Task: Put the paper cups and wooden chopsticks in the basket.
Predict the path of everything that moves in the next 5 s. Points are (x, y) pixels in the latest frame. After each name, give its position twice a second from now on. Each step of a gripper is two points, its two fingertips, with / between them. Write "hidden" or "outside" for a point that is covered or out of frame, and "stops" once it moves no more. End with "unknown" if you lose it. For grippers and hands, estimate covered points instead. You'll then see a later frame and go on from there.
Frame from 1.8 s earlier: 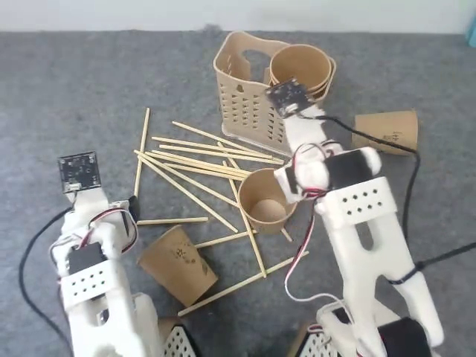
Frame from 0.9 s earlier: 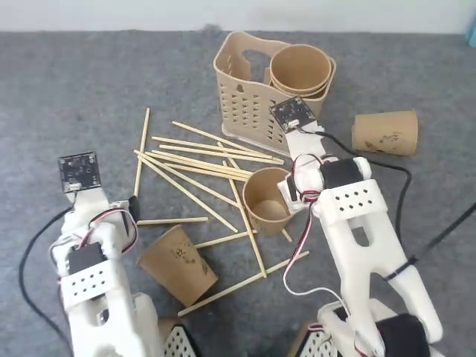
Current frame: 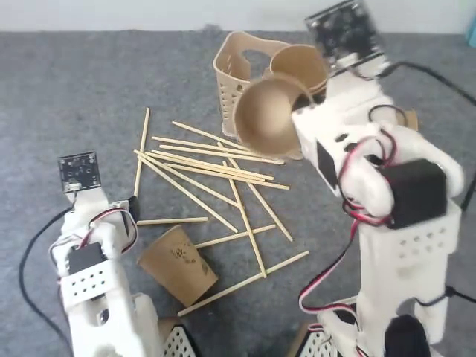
brown paper cup: (273, 118) (282, 57) (297, 60) (313, 63) (311, 66) (305, 70) (299, 74) stops
brown paper cup: (385, 132) hidden hidden hidden hidden hidden hidden (385, 132) (385, 132) (374, 127) (359, 121)
right gripper: (302, 101)/(310, 97) (311, 43)/(323, 40) (327, 57)/(338, 56) (344, 72)/(354, 71) (348, 81)/(363, 82) (349, 90)/(370, 91) (350, 98)/(378, 100) (418, 128)/(442, 136) (421, 132)/(442, 142) (397, 125)/(419, 133) (372, 118)/(395, 123)

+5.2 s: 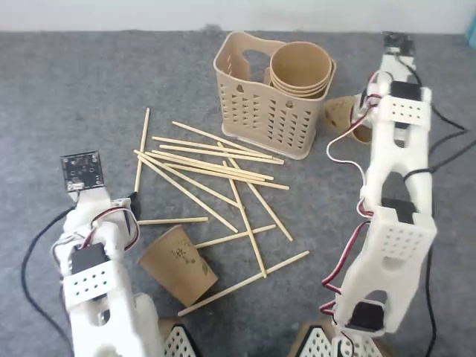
brown paper cup: (353, 118) (341, 100) (341, 100) (341, 100) (341, 100) (339, 100) (377, 62) (352, 28) (317, 32) (308, 51) (303, 62)
right gripper: (361, 115)/(385, 119) (354, 94)/(378, 97) (388, 83)/(411, 89) (373, 91)/(394, 103) (356, 92)/(376, 103) (348, 100)/(359, 106) (393, 72)/(402, 77) (374, 31)/(384, 33) (342, 34)/(352, 36) (333, 53)/(350, 55) (334, 89)/(359, 91)

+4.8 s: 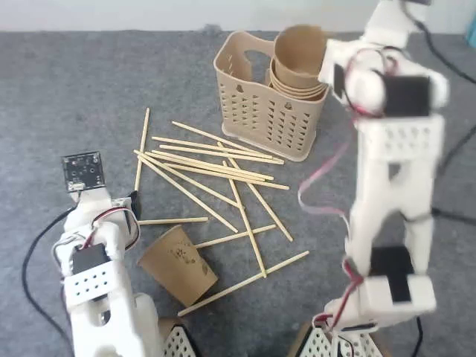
brown paper cup: (303, 60) (302, 65) (300, 70) stops
brown paper cup: (178, 266) (178, 266) (178, 266) (178, 266) (181, 268) (187, 276) (195, 290) (201, 300) (201, 300) (200, 300) (208, 287)
wooden chopstick: (244, 283) (244, 283) (244, 283) (244, 283) (244, 285) (248, 293) (253, 301) (257, 307) stops
left gripper: (135, 192)/(107, 202) (133, 193)/(102, 202) (130, 193)/(97, 202) (135, 217)/(110, 216) (163, 236)/(141, 228) (177, 242)/(159, 235) (149, 237)/(134, 229) (101, 239)/(86, 236) outside outside outside
right gripper: (329, 57)/(354, 60) (342, 137)/(367, 138) (354, 217)/(381, 216) (355, 242)/(376, 241) (356, 247)/(378, 246) (356, 247)/(378, 246) (345, 249)/(366, 246) (322, 252)/(342, 245) (262, 293)/(269, 274) (229, 324)/(228, 300) (224, 294)/(227, 273)

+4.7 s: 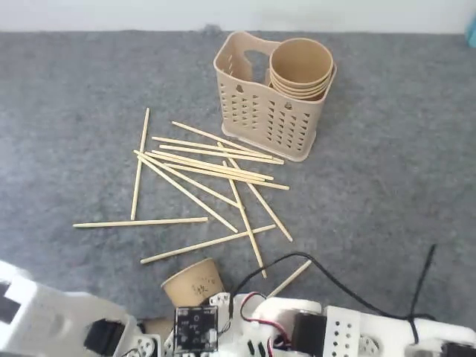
brown paper cup: (200, 300) (213, 278) (226, 256) (234, 242) (236, 247) (248, 268) (243, 291) (222, 303) stops
wooden chopstick: (187, 194) (182, 190) (177, 187) stops
wooden chopstick: (208, 244) (205, 237) (202, 229) stops
right gripper: (222, 327)/(220, 303) (226, 272)/(232, 253) (231, 216)/(244, 203) (233, 187)/(252, 179) (234, 201)/(254, 196) (247, 232)/(262, 217) (245, 281)/(249, 263) (237, 297)/(244, 277) (240, 285)/(251, 267) (244, 285)/(255, 271) (245, 286)/(252, 276)

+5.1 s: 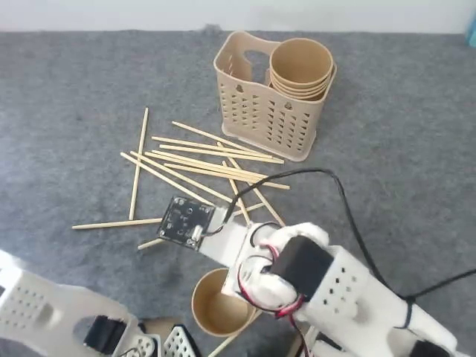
brown paper cup: (225, 302) (223, 270) (221, 239) (245, 132) (282, 43) (308, 51) (313, 55) (300, 65) stops
right gripper: (245, 286)/(251, 277) (240, 253)/(247, 246) (235, 221)/(243, 214) (266, 122)/(274, 118) (309, 43)/(318, 43) (332, 56)/(341, 57) (334, 58)/(347, 59) (324, 53)/(349, 55) (307, 120)/(330, 117) (286, 254)/(283, 243) (271, 314)/(260, 301)

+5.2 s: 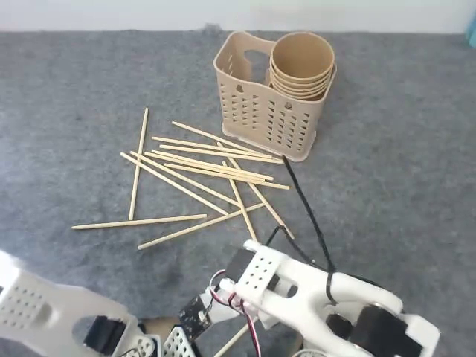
wooden chopstick: (262, 312) (260, 320) (233, 236) (224, 136) (238, 61) (259, 29) (272, 50) (276, 65) stops
wooden chopstick: (138, 164) (138, 164) (138, 164) (138, 164) (138, 164) (138, 164) (138, 164) (138, 164) (138, 164) (136, 164) (126, 168)
left gripper: outside outside outside outside (66, 188)/(48, 198) (100, 186)/(81, 193) (109, 183)/(88, 190) (110, 182)/(89, 188) (120, 175)/(100, 180) (139, 167)/(120, 169) (130, 159)/(119, 161)
right gripper: (266, 318)/(257, 306) (260, 323)/(256, 317) (234, 241)/(235, 235) (223, 142)/(230, 137) (235, 61)/(244, 59) (252, 22)/(265, 20) (261, 31)/(285, 28) (280, 49)/(308, 45) (310, 155)/(335, 155) (317, 197)/(340, 200) (323, 188)/(345, 191)

